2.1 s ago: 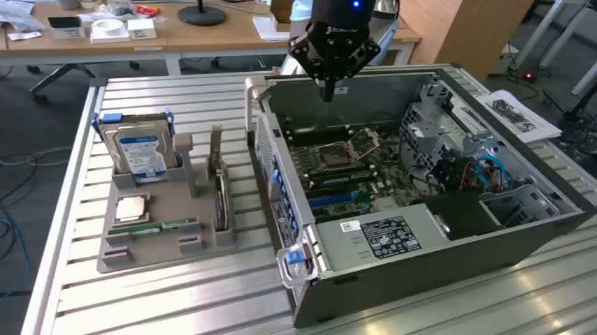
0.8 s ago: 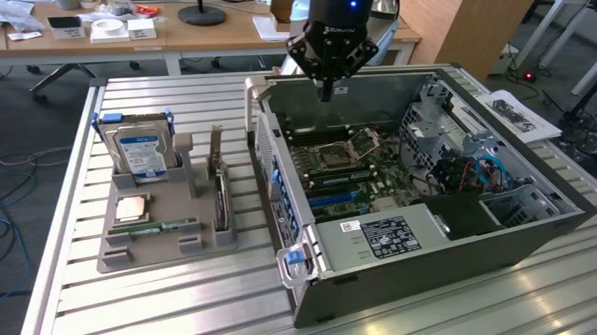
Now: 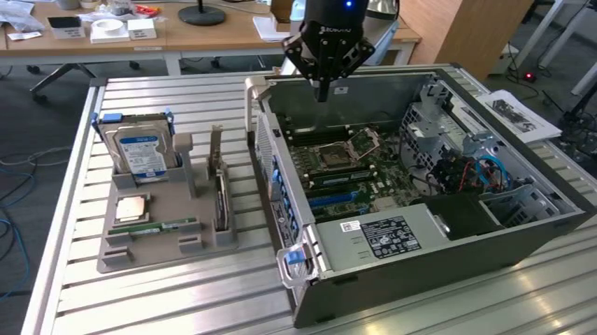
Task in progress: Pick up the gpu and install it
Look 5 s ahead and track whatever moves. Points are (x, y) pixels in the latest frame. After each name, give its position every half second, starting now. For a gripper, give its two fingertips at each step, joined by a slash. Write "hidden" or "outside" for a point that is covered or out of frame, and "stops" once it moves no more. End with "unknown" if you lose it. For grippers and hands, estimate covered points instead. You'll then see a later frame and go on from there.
gripper: (319, 99)/(319, 99) (316, 99)/(316, 99) (313, 99)/(312, 99) (309, 100)/(309, 100) (305, 100)/(305, 100) (301, 100)/(301, 100) (297, 101)/(297, 101) (293, 101)/(293, 101) (290, 101)/(290, 101) stops

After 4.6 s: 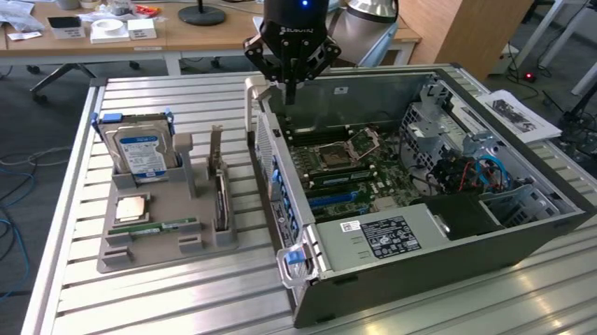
gripper: (288, 102)/(288, 102) (288, 102)/(287, 102) (287, 102)/(286, 102) (285, 102)/(285, 102) (284, 102)/(284, 102) (284, 102)/(283, 102) (283, 102)/(282, 102) (280, 102)/(280, 102) (278, 102)/(278, 102) stops

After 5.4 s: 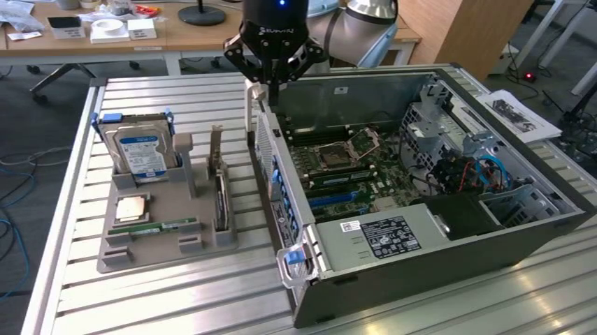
gripper: (272, 103)/(271, 103) (269, 103)/(268, 103) (265, 104)/(265, 104) (261, 104)/(261, 104) (258, 104)/(258, 104) (255, 105)/(255, 105) (252, 105)/(252, 105) (252, 105)/(251, 105) (249, 105)/(248, 105) (243, 106)/(243, 106) (237, 106)/(237, 106)

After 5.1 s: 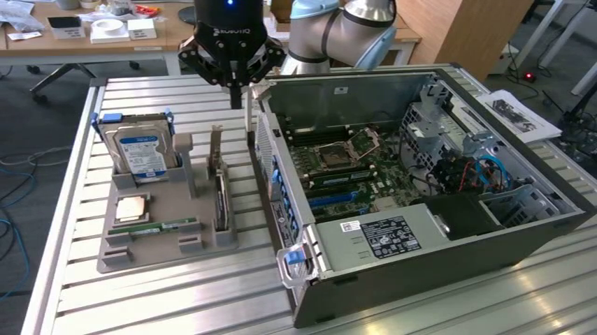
gripper: (236, 106)/(235, 106) (228, 107)/(227, 107) (219, 108)/(219, 108) (212, 109)/(212, 109) (208, 109)/(207, 109) stops

